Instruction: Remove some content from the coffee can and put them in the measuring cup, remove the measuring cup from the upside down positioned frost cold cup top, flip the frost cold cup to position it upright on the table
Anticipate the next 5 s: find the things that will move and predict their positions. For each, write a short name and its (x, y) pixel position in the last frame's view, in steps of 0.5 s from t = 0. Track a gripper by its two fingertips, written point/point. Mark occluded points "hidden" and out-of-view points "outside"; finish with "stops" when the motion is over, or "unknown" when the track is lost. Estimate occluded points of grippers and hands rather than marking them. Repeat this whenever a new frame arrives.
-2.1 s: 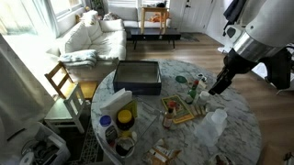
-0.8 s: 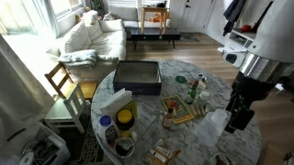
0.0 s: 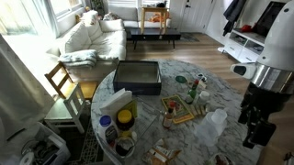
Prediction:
gripper: (241, 123)/(246, 145) (246, 146)/outside (228, 143)/(226, 162) (227, 143)/(225, 163) (225, 142)/(224, 163) (226, 147)/outside (221, 152)/outside (220, 154)/(221, 163) (223, 154)/outside (230, 159)/outside (227, 158)/outside

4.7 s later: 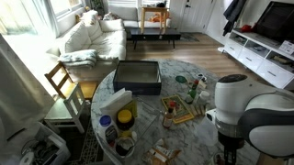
gripper: (230, 159)/outside (225, 158)/outside (224, 159)/outside (223, 160)/outside (222, 162)/outside (221, 162)/(221, 163) (221, 158)/(220, 161) (232, 155)/(232, 158) (248, 145)/(248, 148) (240, 118)/(239, 120) (229, 111)/(228, 112)

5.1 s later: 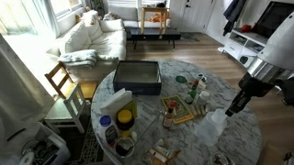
small translucent measuring cup: (219, 116) (219, 116) (219, 116) (219, 116) (219, 116) (218, 116) (218, 116) (217, 117) (210, 128) (203, 139) (196, 150)
gripper: (228, 113)/(228, 115) (226, 114)/(226, 116) (225, 112)/(224, 114) (227, 107)/(222, 116) (228, 106)/(221, 118) (225, 108)/(219, 121) (220, 110)/(216, 119) (218, 110)/(215, 117) (213, 120)/(211, 129) (202, 135)/(202, 147) (193, 141)/(193, 152)

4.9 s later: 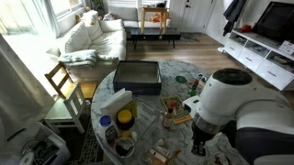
small translucent measuring cup: (197, 149) (192, 154) (190, 155) stops
gripper: (194, 140)/(194, 151) (189, 146)/(189, 156) (187, 147)/(187, 161) (195, 139)/(194, 161) (213, 119)/(209, 137) (222, 108)/(214, 118) (216, 112)/(209, 125) (215, 107)/(210, 122) (215, 109)/(210, 124) (216, 112)/(212, 126) (219, 113)/(215, 126)

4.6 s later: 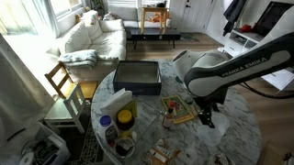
large frosted plastic cup: (213, 129) (213, 127) (213, 125) (214, 121) (212, 120) (205, 119) (211, 120) (223, 124) stops
gripper: (217, 112)/(213, 126) (219, 113)/(215, 126) (218, 110)/(215, 122) (221, 101)/(223, 113) (219, 105)/(221, 114) (214, 107)/(214, 117) (219, 108)/(219, 119) (222, 109)/(222, 121) (222, 107)/(215, 117) (221, 106)/(207, 113) (227, 109)/(210, 114)

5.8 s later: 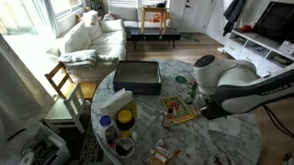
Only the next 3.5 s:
large frosted plastic cup: (224, 123) (221, 123) (218, 122) (217, 121) (216, 122) (216, 124) stops
gripper: (224, 116)/(213, 119) (228, 117)/(225, 118) (229, 116)/(228, 116) (229, 116)/(227, 116) (224, 117)/(223, 117) (225, 112)/(218, 115) (234, 104)/(226, 111) (241, 102)/(242, 114)

